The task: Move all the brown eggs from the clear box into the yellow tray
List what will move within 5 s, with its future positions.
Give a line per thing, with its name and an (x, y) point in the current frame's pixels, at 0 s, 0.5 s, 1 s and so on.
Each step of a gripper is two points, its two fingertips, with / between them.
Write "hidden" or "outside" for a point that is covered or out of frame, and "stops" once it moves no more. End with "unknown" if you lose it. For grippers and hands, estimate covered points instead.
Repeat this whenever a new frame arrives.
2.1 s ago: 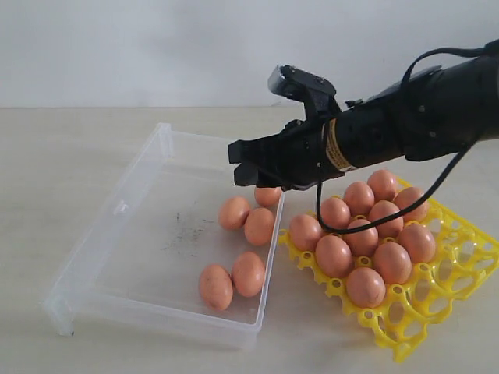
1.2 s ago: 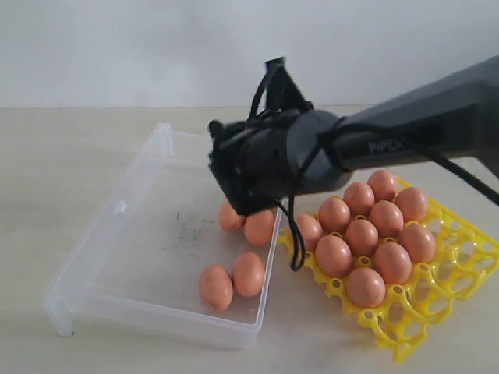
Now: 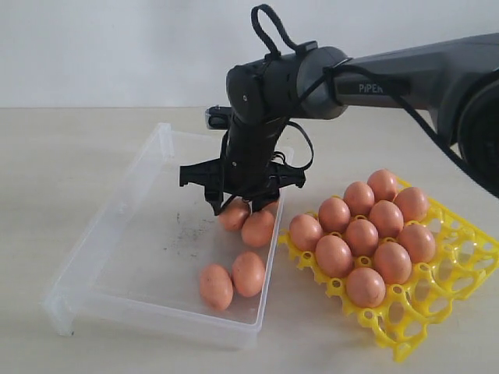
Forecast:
brown egg: (234, 213) (212, 209) (191, 204) (228, 199) (303, 192) (476, 203) hidden (437, 212) (437, 221) (434, 216) (434, 217)
brown egg: (249, 273) (249, 273) (249, 273) (249, 273) (249, 273) (249, 273) (249, 273) (242, 272) stops
yellow egg tray: (391, 263) (391, 263) (391, 263) (391, 263) (391, 263) (391, 263) (391, 263) (385, 259) stops
robot's right gripper: (216, 210)/(251, 209) (212, 207)/(240, 207) (168, 197)/(194, 189) (149, 160)/(177, 147) (274, 184)/(306, 177) (448, 189)/(485, 198) (422, 203)/(452, 202) (411, 203)/(449, 199) (411, 179)/(454, 173) (445, 216)/(447, 216) (442, 211)/(443, 211)

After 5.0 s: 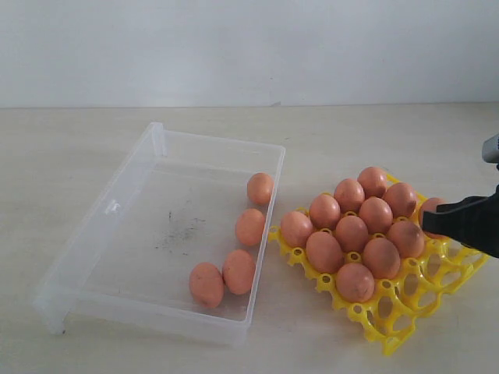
brown egg: (239, 272) (239, 272) (239, 272) (239, 272) (239, 272) (239, 272) (239, 272) (239, 270) (244, 259) (239, 261) (228, 269)
robot's right gripper: (442, 211)/(443, 211) (447, 208)/(448, 208) (441, 226)/(442, 226) (410, 184)/(411, 183) (293, 200)/(293, 199) (239, 111)/(240, 110) (214, 242)/(240, 225) (193, 266)/(229, 244) (186, 294)/(222, 271) (188, 295)/(214, 277) (152, 182)/(181, 172)

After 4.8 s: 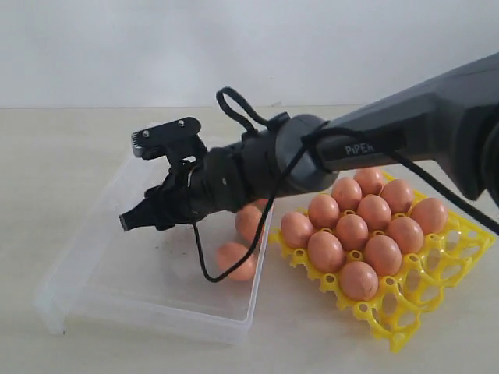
brown egg: (429, 215) (429, 215) (429, 215) (427, 212) (422, 206) (417, 199) (417, 199) hidden (417, 199) stops
brown egg: hidden hidden (343, 238) (384, 265) (360, 255) (335, 245) (338, 246) (340, 259) hidden (340, 259) (340, 259)
brown egg: (235, 262) (216, 281) (208, 288) (213, 279) (219, 266) (225, 253) (216, 249) (220, 242) (223, 244) stops
brown egg: (250, 224) (251, 224) (251, 224) (249, 223) (244, 221) (239, 219) (239, 219) (239, 219) (239, 219) hidden hidden
brown egg: (260, 189) (260, 189) (260, 189) (258, 188) (253, 187) (248, 185) (248, 185) (248, 185) (248, 185) hidden hidden
clear plastic box: (170, 231) (170, 231) (170, 231) (168, 231) (163, 231) (158, 230) stops
yellow egg tray: (382, 255) (382, 255) (382, 255) (380, 249) (373, 234) (367, 219) stops
robot's right gripper: (150, 217)/(176, 205) (205, 190)/(234, 180) (346, 261)/(377, 251) (366, 292)/(398, 289) (350, 293)/(383, 292) (311, 254)/(341, 248) (314, 257)/(344, 248) (307, 213)/(353, 204) (264, 253)/(265, 253) (203, 266)/(237, 235) (204, 243)/(233, 221)

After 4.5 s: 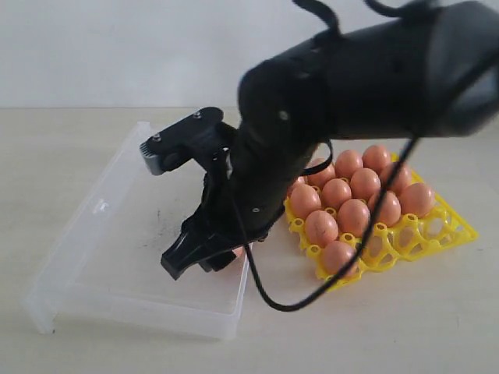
brown egg: (225, 244) (224, 243) (223, 242) (217, 233) (249, 162) (351, 218) (388, 224) (372, 235) (371, 242) (373, 246) (373, 246)
robot's right gripper: (203, 266)/(237, 235) (204, 243)/(233, 221) (195, 257)/(224, 236) (199, 242)/(224, 227) (213, 165)/(243, 155) (338, 237)/(370, 231) (355, 226)/(385, 224) (352, 241)/(382, 237) (351, 240)/(390, 235) (341, 172)/(380, 166) (243, 158)/(244, 158)

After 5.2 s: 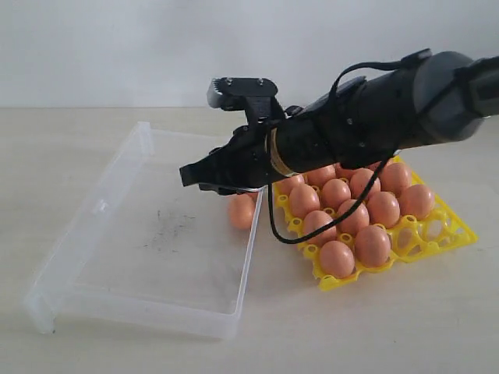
brown egg: (417, 201) (417, 201) (417, 201) (418, 201) (420, 203) (424, 206) stops
brown egg: (241, 211) (241, 211) (241, 211) (240, 212) (242, 215) (256, 220) (251, 212) (199, 159) (353, 197) (415, 210) (416, 207)
brown egg: (248, 184) (248, 184) (248, 184) (248, 184) (249, 185) hidden hidden (254, 191) (258, 184) stops
clear plastic box: (158, 230) (158, 230) (158, 230) (160, 231) (172, 236) (194, 245) stops
yellow egg tray: (366, 220) (366, 220) (366, 220) (367, 220) (371, 221) (375, 221) stops
robot's right gripper: (197, 180)/(214, 177) (210, 124)/(210, 123) (232, 165)/(249, 158) (218, 208)/(249, 198) (226, 211)/(256, 202) (237, 220)/(267, 210) (236, 216)/(261, 204) (184, 157)/(211, 151) (286, 151)/(317, 147) (416, 217)/(452, 223) (396, 189)/(432, 196)

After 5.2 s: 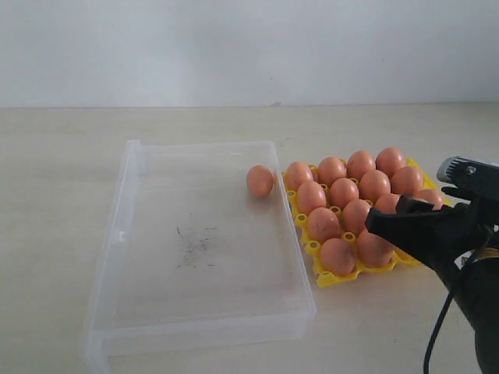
brown egg: (426, 206) (422, 204) (422, 204) (422, 204) (422, 204) (422, 204) (422, 204) (421, 204) (421, 203) (418, 201) (416, 199)
brown egg: (338, 257) (332, 252) (331, 251) (330, 250) (330, 250) (330, 250) (330, 250) (330, 250) (330, 250) hidden hidden
brown egg: (375, 247) (370, 244) (368, 243) (366, 242) (366, 242) (366, 242) (366, 241) (366, 241) (366, 241) hidden hidden
brown egg: (417, 215) hidden hidden hidden (404, 236) (403, 232) (403, 232) (403, 232) (402, 231) hidden hidden
yellow egg tray: (377, 221) (373, 217) (372, 217) (371, 217) (371, 217) (371, 217) (371, 217) (371, 217) (371, 217) (369, 213) (368, 210)
robot's right gripper: (400, 203)/(436, 211) (385, 217)/(419, 223) (383, 215)/(416, 220) (379, 204)/(425, 212) (395, 200)/(398, 200) (426, 232)/(427, 232) (422, 238)/(424, 238) (405, 232)/(406, 232) (398, 253)/(399, 254) (390, 242)/(392, 242) (249, 202)/(250, 200)

